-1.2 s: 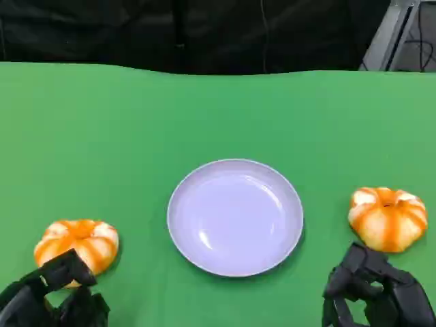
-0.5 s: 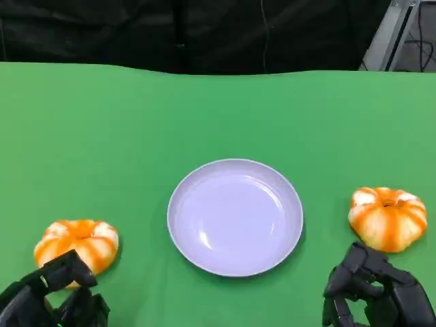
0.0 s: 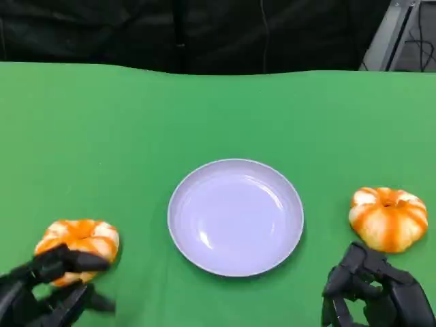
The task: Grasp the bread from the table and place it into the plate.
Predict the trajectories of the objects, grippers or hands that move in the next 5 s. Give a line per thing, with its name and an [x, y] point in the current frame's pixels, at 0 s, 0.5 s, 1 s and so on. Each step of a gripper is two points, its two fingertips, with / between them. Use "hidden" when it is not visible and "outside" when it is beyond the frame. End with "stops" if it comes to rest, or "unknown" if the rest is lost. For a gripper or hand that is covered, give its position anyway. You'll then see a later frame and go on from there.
orange striped bread: [77, 252] [77, 252] [77, 252] [77, 252] [77, 251] [78, 249] [80, 247] [89, 219] [171, 186] [210, 198] [222, 216]
left gripper: [92, 286]/[109, 264] [86, 292]/[98, 218] [78, 302]/[93, 221] [81, 301]/[94, 226] [83, 294]/[95, 227] [85, 286]/[93, 229] [87, 277]/[91, 232] [99, 250]/[97, 203] [182, 215]/[179, 170] [219, 227]/[220, 182] [229, 243]/[234, 201]

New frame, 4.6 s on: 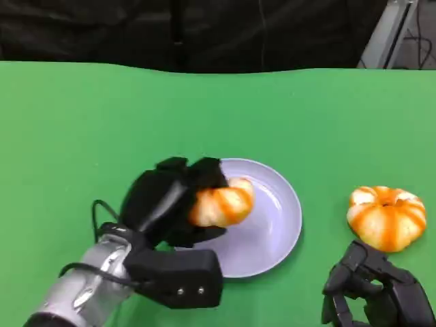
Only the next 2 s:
orange striped bread: [217, 202] [223, 219] [226, 224] [225, 228] [225, 228]
left gripper: [226, 230]/[228, 185] [230, 247]/[236, 204] [230, 252]/[242, 186] [236, 243]/[245, 163] [196, 215]/[222, 199]

